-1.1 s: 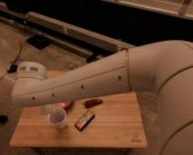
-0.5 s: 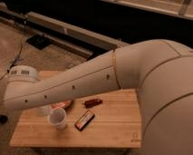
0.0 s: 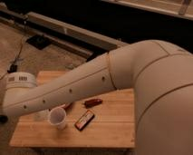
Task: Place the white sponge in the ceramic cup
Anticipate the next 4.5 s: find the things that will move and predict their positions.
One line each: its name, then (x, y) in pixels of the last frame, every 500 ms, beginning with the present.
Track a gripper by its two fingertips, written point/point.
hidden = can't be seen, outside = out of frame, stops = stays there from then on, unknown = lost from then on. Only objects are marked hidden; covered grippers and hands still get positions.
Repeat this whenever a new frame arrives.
white sponge: (41, 114) (40, 116) (42, 116) (45, 116) (49, 114) (52, 113) (53, 113) (53, 113) (54, 114) (57, 116)
robot's right gripper: (42, 106)/(39, 107) (40, 108)/(37, 109) (42, 109)/(38, 110) (45, 109)/(44, 109) (48, 108)/(46, 108) (52, 106)/(50, 106) (55, 106)/(52, 106) (60, 106)/(45, 106) (62, 106)/(41, 107) (62, 106)/(41, 107)

